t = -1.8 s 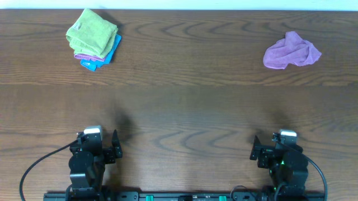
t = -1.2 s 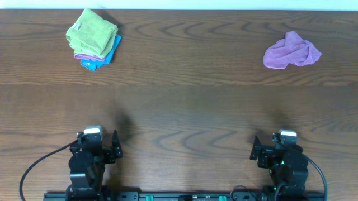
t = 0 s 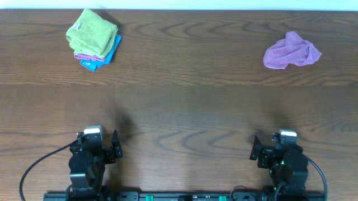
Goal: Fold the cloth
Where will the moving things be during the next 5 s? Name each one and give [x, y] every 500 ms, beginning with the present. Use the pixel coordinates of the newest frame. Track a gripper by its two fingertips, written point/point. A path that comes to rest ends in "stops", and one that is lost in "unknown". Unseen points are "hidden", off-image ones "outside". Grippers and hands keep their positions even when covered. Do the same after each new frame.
purple cloth: [291, 52] [291, 52] [291, 52] [291, 52] [291, 52] [291, 52] [291, 52] [291, 52] [291, 52] [291, 52] [284, 52]
robot's right gripper: [256, 137]/[285, 140] [256, 137]/[285, 140] [256, 137]/[285, 140] [257, 137]/[286, 142] [280, 103]/[312, 114] [291, 65]/[324, 76] [299, 47]/[326, 58] [280, 56]/[304, 65] [277, 53]/[292, 61] [278, 53]/[290, 60] [281, 57]/[284, 58]

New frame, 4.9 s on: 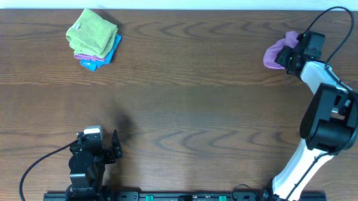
purple cloth: [290, 52] [258, 54] [222, 68] [182, 106] [182, 108] [182, 108] [182, 108] [184, 104] [188, 99] [191, 95] [198, 87]
robot's right gripper: [279, 55]/[287, 60] [279, 43]/[279, 43] [218, 59]/[218, 59] [182, 97]/[195, 87] [200, 94]/[215, 85] [198, 88]/[210, 81] [195, 87]/[204, 82] [198, 86]/[198, 86] [205, 73]/[205, 73] [209, 72]/[210, 71] [219, 56]/[219, 56]

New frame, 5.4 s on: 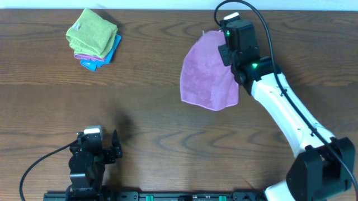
purple cloth: [210, 73] [217, 74] [223, 75] stops
robot's left gripper: [88, 132]/[116, 131] [88, 132]/[116, 131] [88, 132]/[116, 131] [87, 130]/[115, 129] [95, 118]/[122, 120] [116, 111]/[136, 112] [136, 84]/[150, 81] [140, 80]/[151, 72] [160, 86]/[172, 76] [169, 86]/[182, 76] [178, 92]/[191, 82]
robot's right gripper: [237, 40]/[237, 40] [271, 46]/[291, 44] [244, 82]/[264, 83] [242, 102]/[256, 107] [239, 105]/[250, 111] [239, 103]/[249, 109] [236, 105]/[241, 108] [239, 107]/[239, 107] [239, 107]/[239, 107] stops

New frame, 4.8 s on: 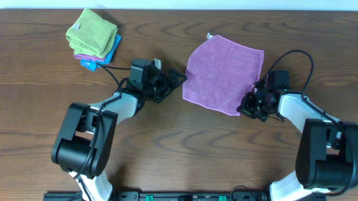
purple cloth: [223, 75] [223, 75] [224, 74] [222, 75] [218, 94] [232, 107] stops
robot's left gripper: [173, 90]/[186, 79] [183, 93]/[193, 84] [190, 83]/[190, 82] [187, 86]/[187, 86] [188, 120]/[188, 120] [180, 125]/[181, 125] [177, 120]/[192, 117] [186, 126]/[201, 123] [193, 137]/[206, 137] [196, 137]/[210, 136] [201, 139]/[215, 137]
robot's right gripper: [238, 110]/[238, 110] [238, 110]/[238, 110] [238, 109]/[238, 109] [245, 109]/[245, 109] [253, 124]/[253, 124] [274, 128]/[274, 129] [276, 128]/[277, 128] [275, 128]/[275, 128] [273, 127]/[273, 128] stops

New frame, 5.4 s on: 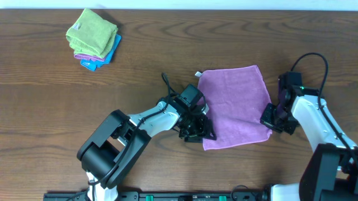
purple cloth: [234, 108] [226, 109] [217, 110] [210, 106] [205, 94] [207, 63] [202, 54] [198, 73] [197, 94] [196, 96] [196, 85]
robot's left gripper: [205, 141]/[215, 139] [209, 138]/[209, 138] [188, 140]/[188, 140] [170, 127]/[171, 127] [171, 108]/[172, 108] [169, 59]/[169, 59] [164, 47]/[165, 47] [159, 76]/[159, 76] [161, 117]/[162, 117] [162, 119]/[162, 119] [162, 93]/[163, 92]
robot's right gripper: [270, 127]/[271, 127] [268, 128]/[268, 128] [257, 130]/[257, 130] [243, 126]/[243, 126] [241, 106]/[241, 106] [246, 45]/[246, 45] [244, 42]/[244, 42] [238, 71]/[238, 71] [237, 106]/[237, 106] [234, 106]/[234, 106] [231, 78]/[231, 78]

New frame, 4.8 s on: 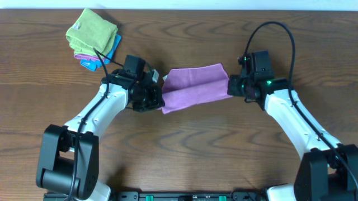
purple cloth: [196, 88] [197, 83] [196, 82] [195, 82] [195, 82] [196, 82] [196, 82] [196, 82] [193, 81] [187, 81] [180, 81]
robot's left gripper: [164, 103]/[164, 103] [163, 83]/[163, 83] [163, 79]/[164, 79] [153, 82]/[166, 79] [165, 67]/[165, 67] [169, 79]/[169, 79] [168, 82]/[168, 82] stops
robot's right gripper: [234, 83]/[234, 83] [230, 73]/[230, 73] [229, 69]/[229, 69] [222, 69]/[238, 70] [226, 65]/[247, 71] [224, 70]/[241, 78] [222, 73]/[238, 81] [218, 73]/[231, 81] [222, 75]/[223, 76] [213, 66]/[213, 66] [185, 69]/[185, 69]

